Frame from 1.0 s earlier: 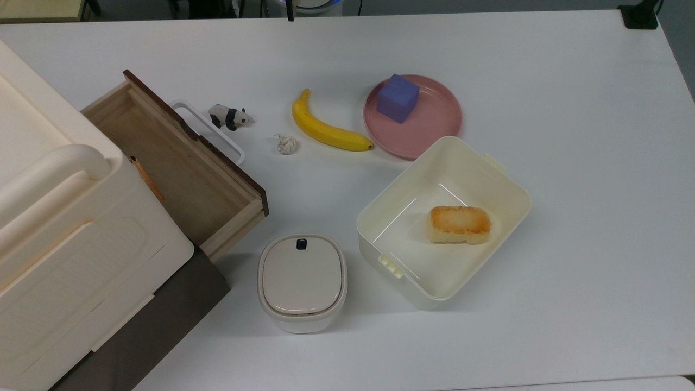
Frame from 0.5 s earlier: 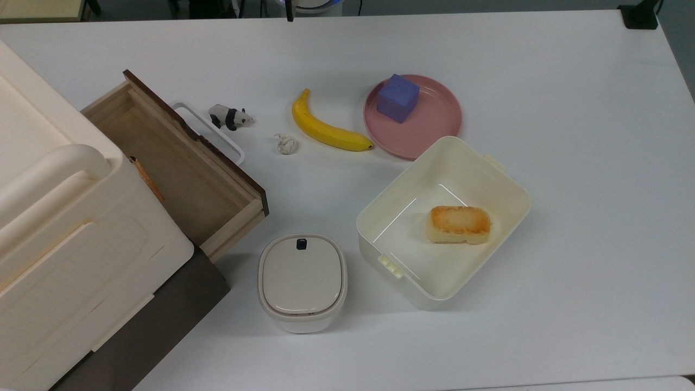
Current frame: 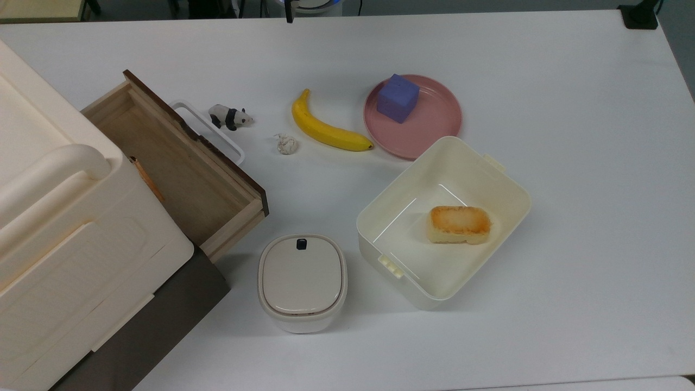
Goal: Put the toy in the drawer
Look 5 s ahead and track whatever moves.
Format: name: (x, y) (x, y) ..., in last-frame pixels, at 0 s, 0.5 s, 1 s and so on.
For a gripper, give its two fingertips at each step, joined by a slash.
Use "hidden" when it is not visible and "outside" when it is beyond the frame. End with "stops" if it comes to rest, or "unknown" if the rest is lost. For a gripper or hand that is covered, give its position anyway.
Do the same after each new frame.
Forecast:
panda toy: (230, 117) (230, 117) (230, 117) (230, 117) (230, 117) (229, 117) (227, 116) (227, 116) (223, 113) (235, 95) (221, 68)
gripper: (226, 7)/(287, 15) (227, 9)/(289, 14) (208, 4)/(268, 4) (205, 42)/(258, 40) (218, 82)/(266, 86) (214, 100)/(259, 111) (204, 111)/(247, 122) (206, 114)/(247, 125) (202, 113)/(244, 125) (212, 94)/(258, 107) (215, 61)/(270, 73)

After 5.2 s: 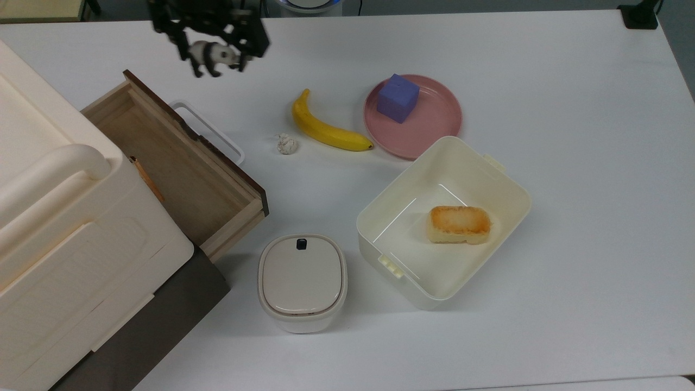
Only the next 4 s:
panda toy: (214, 56) (135, 86) (141, 132) (139, 135) (145, 136) stops
gripper: (187, 57)/(240, 70) (109, 82)/(151, 104) (98, 95)/(139, 120) (97, 94)/(138, 120) (150, 65)/(195, 89) (213, 1)/(268, 18) (217, 5)/(280, 11) (221, 8)/(282, 17) (225, 7)/(284, 19)

